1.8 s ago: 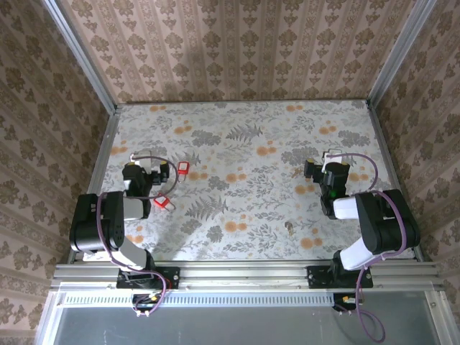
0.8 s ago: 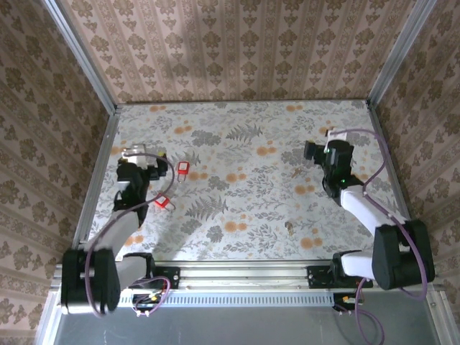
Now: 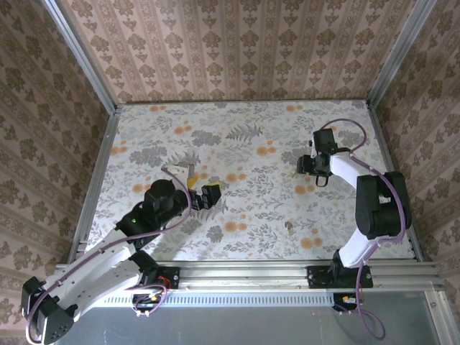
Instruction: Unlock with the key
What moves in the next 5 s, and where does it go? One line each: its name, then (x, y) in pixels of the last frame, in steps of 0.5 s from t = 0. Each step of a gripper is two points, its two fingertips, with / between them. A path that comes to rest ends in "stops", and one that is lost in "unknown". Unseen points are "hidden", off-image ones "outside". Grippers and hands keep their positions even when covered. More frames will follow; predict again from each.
small metal key with ring: (297, 172) (297, 172) (297, 172) (296, 171) (291, 164) (277, 163) (258, 172) (251, 182) (249, 184) stops
robot's left gripper: (196, 178)/(218, 184) (195, 180)/(217, 185) (194, 181)/(216, 184) (198, 180)/(220, 183) (220, 179)/(239, 179) (253, 182)/(258, 168) (256, 181)/(255, 164) (255, 180)/(253, 165) (254, 178)/(253, 168) (251, 175)/(251, 171) (247, 169)/(247, 168)
robot's right gripper: (302, 168)/(315, 169) (300, 166)/(312, 167) (300, 167)/(307, 168) (301, 170)/(301, 170) (299, 166)/(300, 166) (278, 156)/(278, 157) (260, 171)/(260, 171) (252, 181)/(253, 181) (253, 184)/(254, 184) (254, 185)/(254, 185) (256, 190)/(256, 190)

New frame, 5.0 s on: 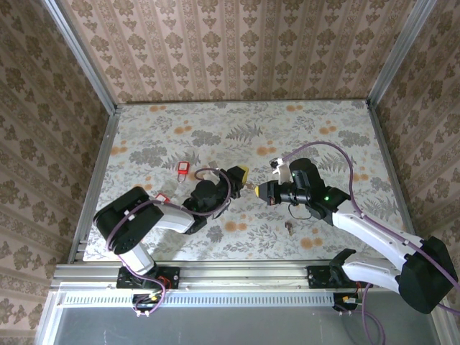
small metal key with ring: (249, 185) (242, 181) (240, 180) (237, 178) (235, 180) (233, 182) (232, 183) (236, 188) (243, 195) stops
robot's left gripper: (247, 169)/(247, 168) (242, 158)/(242, 157) (240, 153)/(240, 153) (237, 153)/(237, 153) (232, 154)/(232, 154) (229, 154)/(229, 153) (228, 155)/(228, 155) (203, 166)/(216, 158) (162, 163)/(186, 157) (175, 167)/(193, 168) (174, 170)/(189, 172)
robot's right gripper: (256, 190)/(256, 190) (250, 176)/(261, 177) (242, 176)/(245, 178) (237, 177)/(238, 178) (235, 179)/(235, 180) (232, 183)/(232, 183) (231, 185)/(231, 185) (234, 188)/(234, 188) (249, 198)/(249, 198) stops

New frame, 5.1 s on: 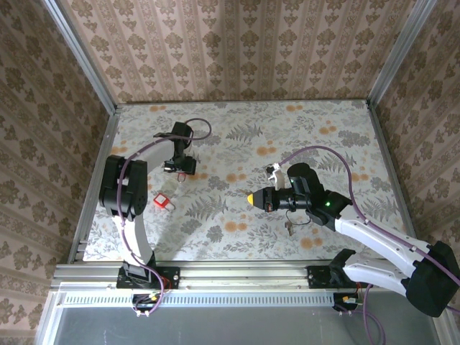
small metal key with ring: (245, 197) (245, 197) (250, 197) (256, 197) (262, 198) stops
red padlock: (183, 170) (183, 170) (201, 176) (225, 182) (248, 189) (249, 191) (250, 193) stops
robot's left gripper: (174, 170)/(189, 172) (177, 171)/(189, 172) (185, 169)/(193, 170) (228, 164)/(233, 172) (246, 184)/(245, 194) (248, 187)/(247, 197) (248, 190)/(248, 200) stops
robot's right gripper: (249, 199)/(250, 199) (249, 199)/(250, 199) (252, 199)/(253, 199) (271, 178)/(272, 178) (267, 202)/(268, 201) (267, 203)/(267, 203) (267, 202)/(268, 202) (267, 202)/(267, 202) (266, 203)/(266, 202) (262, 203)/(263, 203) (267, 203)/(268, 203)

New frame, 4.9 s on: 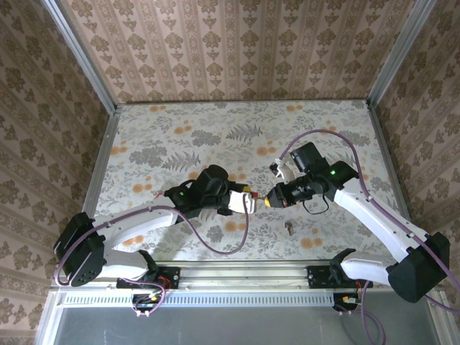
small metal key with ring: (262, 198) (262, 199) (261, 200) (260, 202) (257, 207) (255, 209) (255, 213) (255, 216) (255, 216) (255, 216) hidden
red padlock: (251, 196) (250, 196) (249, 196) (249, 199) (247, 204) (246, 207) (245, 211) (245, 213) (245, 214) stops
robot's left gripper: (249, 193)/(248, 203) (248, 192)/(247, 203) (247, 193)/(247, 203) (248, 194)/(247, 204) (245, 203)/(244, 213) (244, 203)/(244, 213) (244, 209)/(244, 219) (245, 213)/(245, 223) (243, 210)/(243, 220) stops
robot's right gripper: (267, 203)/(267, 202) (266, 203)/(266, 203) (265, 205)/(266, 205) (264, 205)/(264, 205) (260, 213)/(260, 213) (257, 212)/(257, 212) (257, 217)/(257, 217) (257, 221)/(257, 220) (254, 219)/(255, 218) stops

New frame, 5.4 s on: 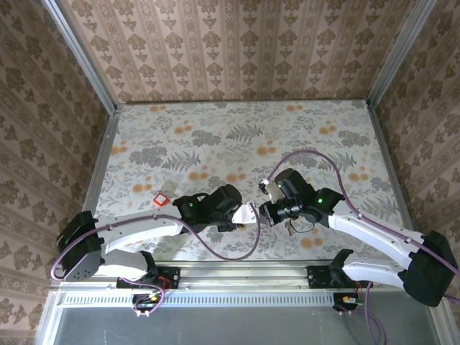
robot's left gripper: (243, 208)/(243, 218) (249, 204)/(250, 214) (254, 204)/(255, 214) (256, 203)/(257, 213) (260, 193)/(264, 213) (251, 196)/(255, 214) (255, 201)/(257, 212) (253, 201)/(256, 212) (253, 201)/(254, 212) stops
robot's right gripper: (255, 216)/(256, 216) (254, 212)/(260, 209) (251, 210)/(259, 207) (254, 207)/(257, 207) (252, 207)/(254, 206) (252, 206)/(254, 206) (252, 206)/(254, 205) (260, 203)/(270, 202) (267, 208)/(271, 208) stops

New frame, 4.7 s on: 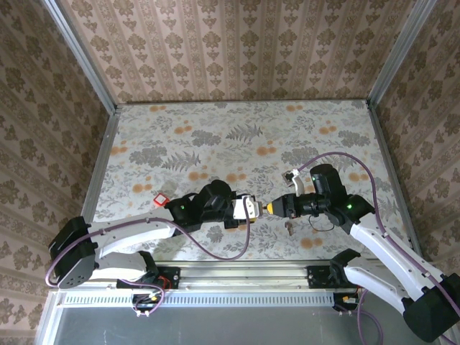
small metal key with ring: (264, 207) (264, 208) (260, 212) (257, 216) (254, 217) (251, 214) (252, 208) (257, 193) (260, 189) (263, 187) (266, 188)
red padlock: (254, 208) (254, 209) (251, 213) (248, 217) (244, 218) (243, 216) (244, 209) (248, 192) (251, 191) (254, 191) (258, 192)
robot's left gripper: (253, 204)/(255, 214) (253, 205)/(254, 216) (249, 210)/(250, 221) (245, 210)/(246, 221) (243, 216)/(244, 227) (240, 212)/(242, 222) (242, 201)/(243, 211) (246, 185)/(248, 194) (249, 177)/(253, 188) (255, 183)/(258, 193) (257, 187)/(260, 197)
robot's right gripper: (268, 207)/(271, 207) (268, 208)/(269, 208) (263, 214)/(263, 214) (258, 215)/(259, 215) (256, 218)/(257, 218) (249, 216)/(249, 215) (251, 206)/(251, 206) (257, 193)/(257, 194) (276, 185)/(285, 194) (270, 198)/(278, 200) (262, 195)/(269, 195)

